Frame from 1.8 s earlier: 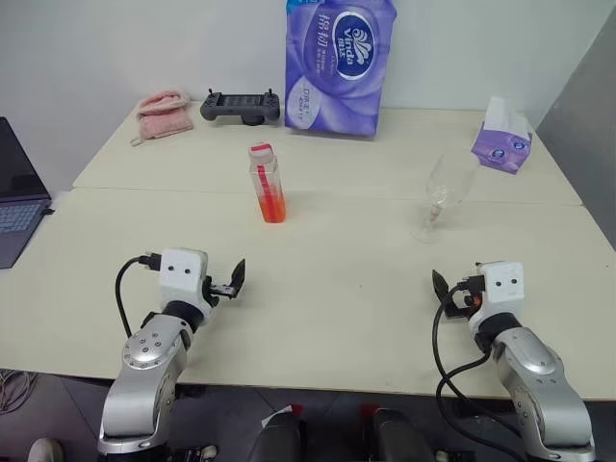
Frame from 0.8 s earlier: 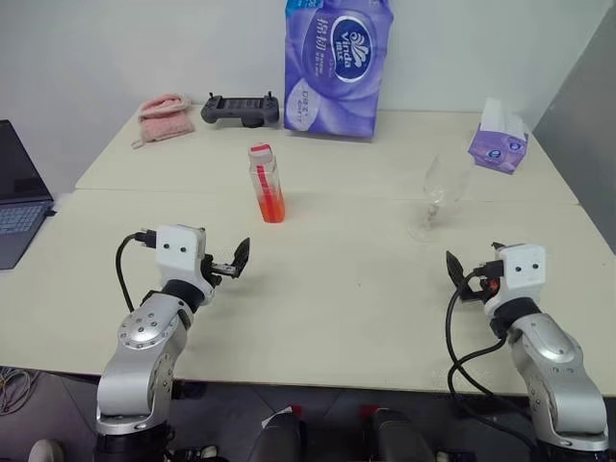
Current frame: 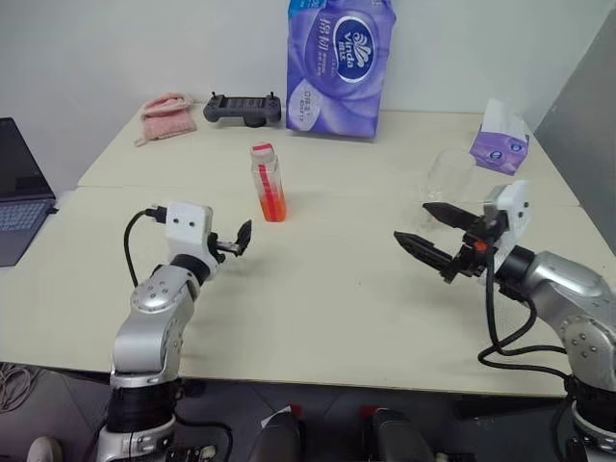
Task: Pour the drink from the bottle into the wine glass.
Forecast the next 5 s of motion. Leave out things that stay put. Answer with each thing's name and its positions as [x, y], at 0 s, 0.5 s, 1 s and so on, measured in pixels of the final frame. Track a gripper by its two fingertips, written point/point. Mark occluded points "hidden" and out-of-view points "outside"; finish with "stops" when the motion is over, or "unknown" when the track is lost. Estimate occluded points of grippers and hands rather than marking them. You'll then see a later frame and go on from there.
clear bottle with orange drink: [268, 186] [268, 186] [268, 186] [268, 186] [268, 186] [264, 183] [276, 201] [321, 230] [335, 233] [336, 232] [339, 229]
bottle cap with red stripe: [261, 152] [261, 152] [261, 152] [261, 152] [261, 152] [257, 150] [270, 166] [323, 191] [336, 194] [336, 194] [340, 190]
left gripper: [206, 213]/[251, 219] [224, 193]/[268, 201] [233, 183]/[275, 189] [241, 173]/[281, 179] [241, 164]/[282, 168] [247, 162]/[274, 165] [260, 179]/[287, 185] [307, 200]/[335, 220] [323, 201]/[350, 223] [325, 201]/[352, 222] [327, 197]/[353, 219]
right gripper: [394, 233]/[423, 204] [391, 224]/[422, 201] [392, 225]/[424, 203] [393, 226]/[426, 204] [394, 227]/[427, 205] [394, 226]/[428, 205] [385, 219]/[420, 197] [328, 207]/[362, 181] [329, 187]/[344, 175] [332, 183]/[342, 175] [323, 193]/[346, 174]

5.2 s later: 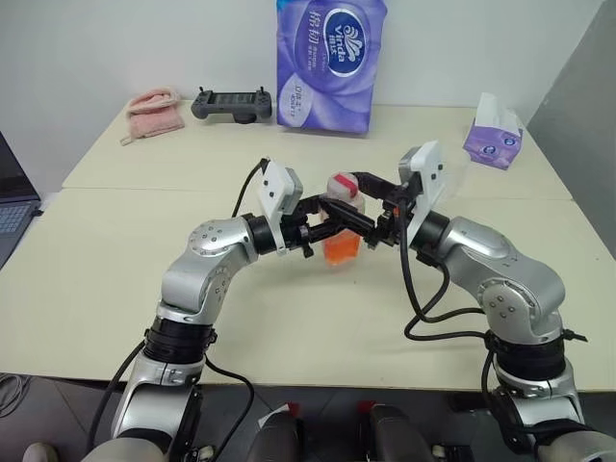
clear bottle with orange drink: [342, 226] [341, 225] [341, 228] [342, 239] [340, 238] [341, 235] [343, 235] [343, 241] stops
bottle cap with red stripe: [343, 187] [342, 186] [341, 188] [340, 198] [339, 199] [340, 196] [343, 195] [344, 201] [344, 207] [344, 205] [345, 201]
left gripper: [328, 194]/[354, 217] [327, 194]/[353, 216] [329, 197]/[356, 218] [334, 207]/[358, 233] [332, 207]/[355, 234] [331, 205]/[355, 230] [333, 204]/[357, 229] [335, 211]/[359, 236] [336, 217]/[359, 244] [336, 215]/[358, 243] [338, 211]/[361, 238]
right gripper: [318, 197]/[348, 173] [322, 190]/[351, 168] [328, 189]/[344, 172] [337, 209]/[345, 182] [354, 228]/[368, 193] [326, 208]/[354, 177] [321, 203]/[347, 173] [327, 207]/[343, 183] [336, 219]/[346, 190] [345, 226]/[366, 187] [338, 214]/[368, 175]

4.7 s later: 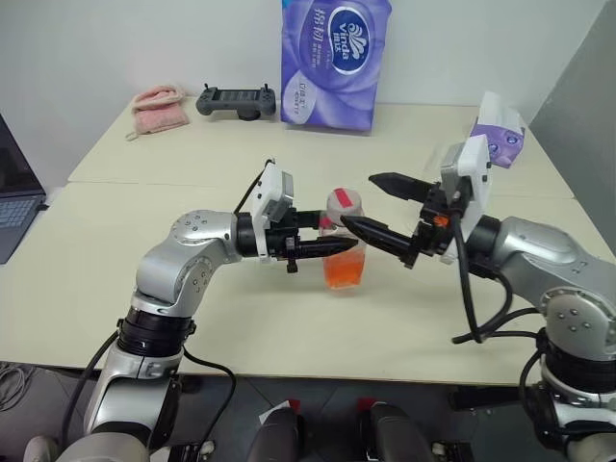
clear bottle with orange drink: [344, 244] [346, 240] [347, 237] [346, 237] [345, 237] [345, 238] [346, 239] [346, 240] [349, 238] [340, 228] [282, 201]
bottle cap with red stripe: [344, 204] [347, 199] [348, 195] [346, 195] [345, 196] [350, 186] [376, 178] [448, 250] [443, 267] [441, 275] [441, 275]
left gripper: [337, 214]/[359, 242] [339, 209]/[362, 236] [340, 206]/[363, 233] [339, 206]/[362, 234] [338, 206]/[361, 234] [338, 209]/[361, 236] [340, 212]/[363, 239] [340, 213]/[363, 240] [342, 210]/[364, 238] [331, 201]/[356, 225] [266, 181]/[295, 189]
right gripper: [340, 218]/[369, 178] [337, 212]/[367, 173] [332, 207]/[362, 169] [322, 206]/[352, 167] [320, 201]/[344, 170] [330, 184]/[344, 165] [357, 177]/[372, 160] [430, 243]/[449, 239] [427, 261]/[454, 259] [414, 255]/[439, 231] [380, 223]/[403, 184]

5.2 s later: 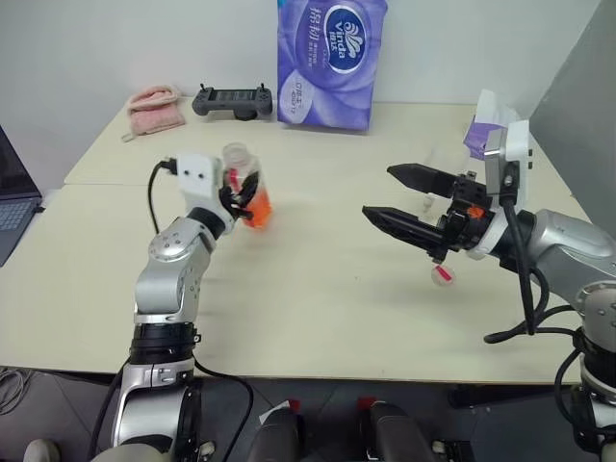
clear bottle with orange drink: [247, 187] [229, 189] [224, 188] [223, 189] [222, 189] [217, 190] [215, 191] [215, 191] [206, 193] [212, 191] [215, 191]
clear wine glass: [433, 187] [439, 187] [441, 188] [441, 188] [440, 187] [434, 186] [432, 186] [432, 186] [393, 178] [334, 181] [323, 184]
left gripper: [229, 170]/[258, 171] [208, 172]/[237, 173] [195, 182]/[239, 184] [209, 218]/[248, 228] [271, 230]/[298, 259] [281, 229]/[307, 259] [285, 231]/[310, 261] [284, 233]/[309, 264] [253, 244]/[282, 271] [200, 282]/[239, 302] [190, 281]/[231, 300]
right gripper: [362, 209]/[387, 169] [358, 199]/[384, 160] [358, 200]/[386, 162] [374, 217]/[404, 184] [427, 236]/[467, 223] [409, 224]/[448, 215] [405, 210]/[442, 205] [413, 202]/[435, 199] [382, 192]/[393, 190] [328, 199]/[338, 195] [318, 202]/[328, 198]

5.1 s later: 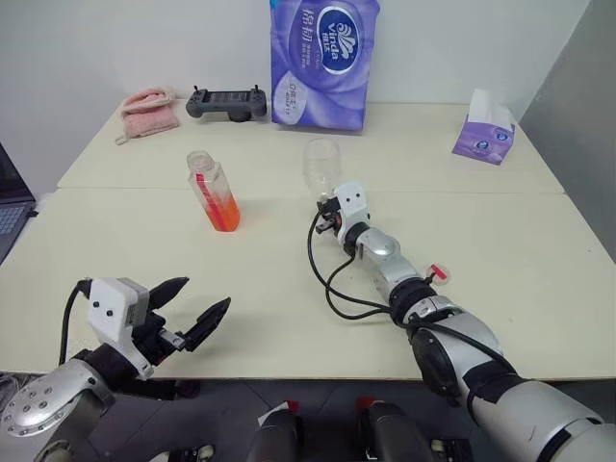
clear bottle with orange drink: [215, 191] [215, 191] [215, 191] [222, 189] [222, 189] [222, 189] [223, 188] [237, 152] [270, 104] [275, 112] [281, 115]
left gripper: [190, 278]/[231, 297] [187, 267]/[227, 287] [155, 263]/[202, 269] [170, 220]/[216, 225] [191, 200]/[233, 206] [199, 191]/[240, 198] [205, 192]/[234, 194] [219, 162]/[246, 165] [252, 99]/[276, 123] [264, 93]/[268, 129] [268, 96]/[269, 131]
right gripper: [318, 202]/[328, 198] [322, 218]/[357, 209] [343, 242]/[367, 212] [358, 266]/[380, 230] [360, 256]/[386, 221] [364, 252]/[391, 217] [367, 249]/[395, 217] [371, 221]/[405, 190] [381, 171]/[423, 138] [372, 183]/[412, 149] [371, 183]/[412, 150]

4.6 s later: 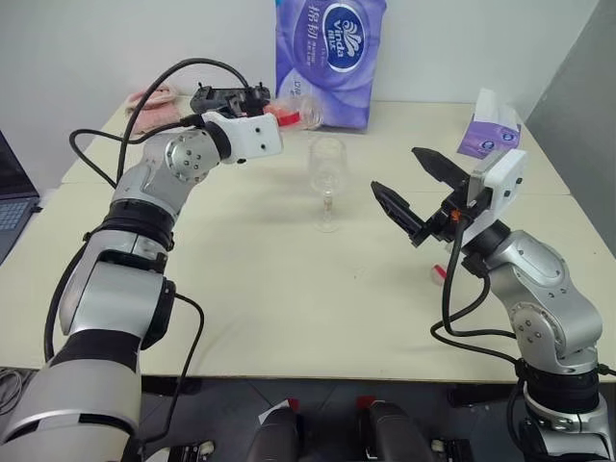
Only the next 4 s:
clear bottle with orange drink: [279, 114] [281, 115] [283, 117] [284, 117] [285, 113] [273, 105] [229, 103] [212, 174] [231, 190]
left gripper: [267, 94]/[270, 131] [269, 96]/[268, 131] [271, 97]/[266, 130] [273, 97]/[265, 129] [274, 94]/[267, 126] [261, 92]/[266, 121] [209, 110]/[242, 116] [195, 183]/[226, 181] [213, 195]/[247, 197]
right gripper: [372, 183]/[412, 149] [371, 184]/[412, 151] [371, 184]/[411, 152] [371, 185]/[411, 154] [370, 188]/[410, 156] [368, 190]/[407, 157] [360, 204]/[395, 165] [349, 239]/[375, 197] [348, 233]/[375, 193]

